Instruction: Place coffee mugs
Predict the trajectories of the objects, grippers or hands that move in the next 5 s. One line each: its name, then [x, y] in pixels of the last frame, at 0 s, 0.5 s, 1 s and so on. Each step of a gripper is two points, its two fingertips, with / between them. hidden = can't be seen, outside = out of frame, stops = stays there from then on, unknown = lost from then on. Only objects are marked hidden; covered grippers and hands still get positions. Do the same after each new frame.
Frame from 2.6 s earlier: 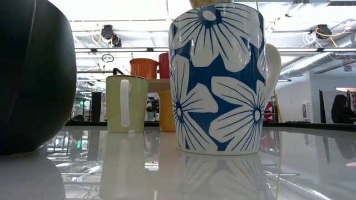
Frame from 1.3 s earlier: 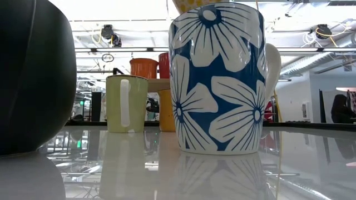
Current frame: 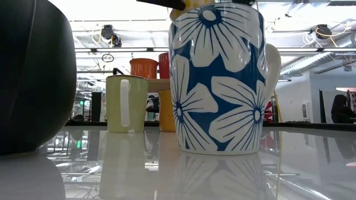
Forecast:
yellow patterned mug: [195, 13] [197, 18] hidden [201, 20] hidden hidden hidden hidden hidden hidden hidden
robot's left gripper: [184, 6]/[184, 6] [193, 4]/[193, 3] [190, 16]/[190, 15] outside [200, 17]/[201, 17] [207, 38]/[208, 38] [191, 12]/[192, 12] [194, 31]/[194, 31] [201, 44]/[202, 43] [201, 50]/[202, 49] [197, 52]/[200, 51]
robot's right gripper: outside/[215, 3] [226, 16]/[228, 18] [230, 14]/[236, 13] [231, 12]/[237, 8] [239, 5]/[245, 0] [252, 3]/outside stops

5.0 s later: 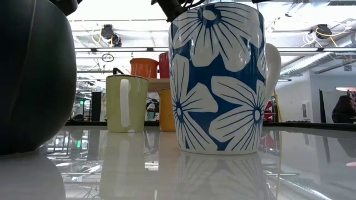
robot's left gripper: [197, 52]/[200, 51] [193, 27]/[196, 26] [183, 15]/[185, 12] [157, 31]/[160, 29] [124, 37]/[125, 35] [119, 51]/[120, 50] [117, 56]/[118, 56] [120, 52]/[121, 52] stops
robot's right gripper: [252, 2]/outside [247, 15]/[253, 12] [223, 27]/[226, 28] [216, 34]/[216, 34] [214, 54]/[214, 54] [209, 66]/[209, 66] [214, 67]/[214, 67] [213, 65]/[213, 65] [213, 61]/[213, 61] [208, 64]/[208, 64] [207, 60]/[207, 60]

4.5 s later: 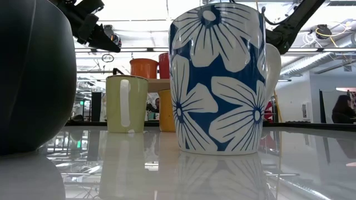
robot's right gripper: [208, 64]/[208, 64] [207, 60]/[207, 60] [209, 50]/[209, 50] [210, 62]/[210, 62] [209, 75]/[209, 75] [207, 78]/[207, 78] [207, 77]/[207, 77] [203, 76]/[203, 76] [202, 73]/[202, 73] stops

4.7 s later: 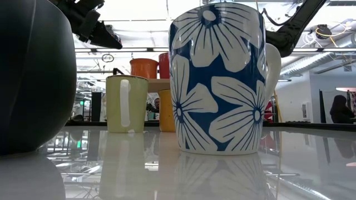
robot's left gripper: [122, 48]/[123, 47] [122, 47]/[123, 47] [123, 44]/[125, 43] [123, 44]/[125, 43] [123, 44]/[125, 43] [124, 44]/[125, 43] [124, 43]/[125, 41] [123, 39]/[124, 36] [123, 36]/[123, 33] [121, 35]/[121, 29] [119, 31]/[113, 20]
robot's right gripper: [205, 74]/[205, 74] [201, 69]/[201, 69] [200, 68]/[200, 68] [201, 70]/[201, 70] [202, 70]/[202, 70] [200, 62]/[200, 62] [207, 37]/[207, 37] [223, 26]/[223, 26] [221, 28]/[221, 28] [214, 45]/[214, 45] [213, 46]/[213, 46]

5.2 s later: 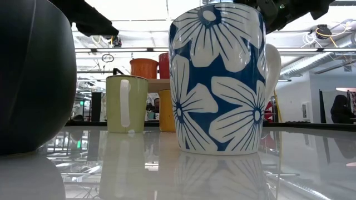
black rounded mug: [25, 72] [25, 72] [25, 72] [25, 72] [25, 72] [25, 72] [25, 72] [24, 71] [22, 69] [21, 64] [109, 30]
robot's left gripper: [119, 33]/[112, 25] [117, 49]/[110, 45] [117, 57]/[108, 55] [108, 69]/[93, 71] [118, 41]/[100, 37] [85, 12]/outside [37, 40]/outside [47, 47]/[15, 20] [19, 71]/outside [40, 69]/[38, 69] [111, 32]/[111, 31]
robot's right gripper: [214, 47]/[214, 47] [214, 47]/[214, 47] [214, 47]/[214, 47] [214, 47]/[214, 47] [213, 49]/[213, 49] [213, 50]/[213, 50] [213, 50]/[213, 50] [214, 48]/[214, 48] [214, 48]/[214, 48] [208, 34]/[208, 34] [205, 27]/[205, 27]

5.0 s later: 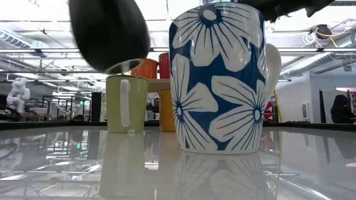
black rounded mug: [109, 30] [144, 28] [161, 31] [165, 34] [166, 34] [168, 33] [171, 32] [175, 33] [180, 34] [189, 24] [202, 7]
robot's left gripper: [111, 32]/[111, 31] [139, 27]/[139, 27] [148, 29]/[149, 29] [148, 33]/[149, 33] [152, 31]/[153, 31] [152, 31]/[154, 31] [153, 31]/[155, 30] [150, 27]/[161, 23] outside outside [104, 11]/[103, 4]
robot's right gripper: [205, 27]/[205, 27] [198, 2]/[198, 2] outside [182, 8]/outside [184, 23]/[192, 17] [185, 27]/[190, 23] [184, 26]/[187, 24] [184, 25]/[187, 24] [185, 24]/[187, 22] [192, 5]/[193, 4] outside

